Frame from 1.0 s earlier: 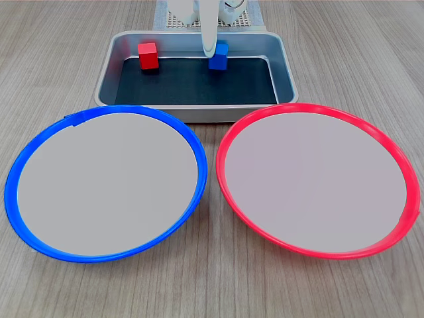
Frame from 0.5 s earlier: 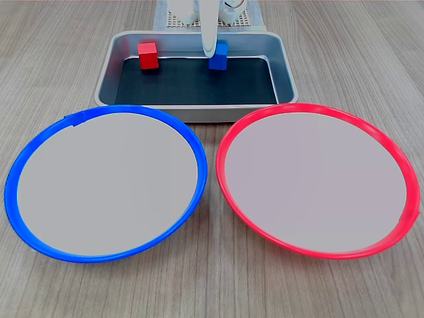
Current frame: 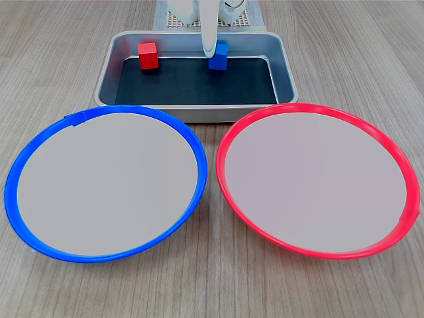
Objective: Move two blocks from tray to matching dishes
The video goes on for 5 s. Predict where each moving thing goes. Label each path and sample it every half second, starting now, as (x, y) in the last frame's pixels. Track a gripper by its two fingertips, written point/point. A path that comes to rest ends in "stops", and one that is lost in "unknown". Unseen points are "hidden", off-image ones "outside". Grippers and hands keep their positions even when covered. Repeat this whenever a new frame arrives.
red cube: (148, 56) (148, 56) (148, 56) (146, 55) (226, 92) (326, 155) (290, 202) stops
blue cube: (218, 56) (218, 56) (218, 56) (218, 56) (218, 56) (218, 56) (218, 56) (218, 56) (215, 49) (168, 82) (107, 180)
white robot gripper: (209, 50)/(209, 56) (154, 12)/(158, 15) (128, 27)/(161, 34) (126, 45)/(159, 53) (209, 88)/(240, 99) (301, 125)/(335, 138) (246, 79)/(263, 79) (195, 33)/(237, 34) (199, 34)/(229, 41) (164, 67)/(171, 83) (112, 122)/(108, 137)

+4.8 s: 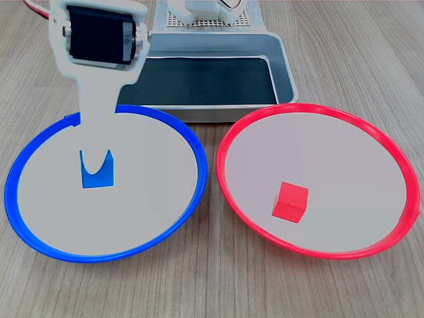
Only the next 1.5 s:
blue cube: (97, 168) (121, 198) stops
white robot gripper: (101, 152)/(93, 172) (130, 77)/(129, 83) (159, 66)/(159, 72) (188, 55)/(189, 61)

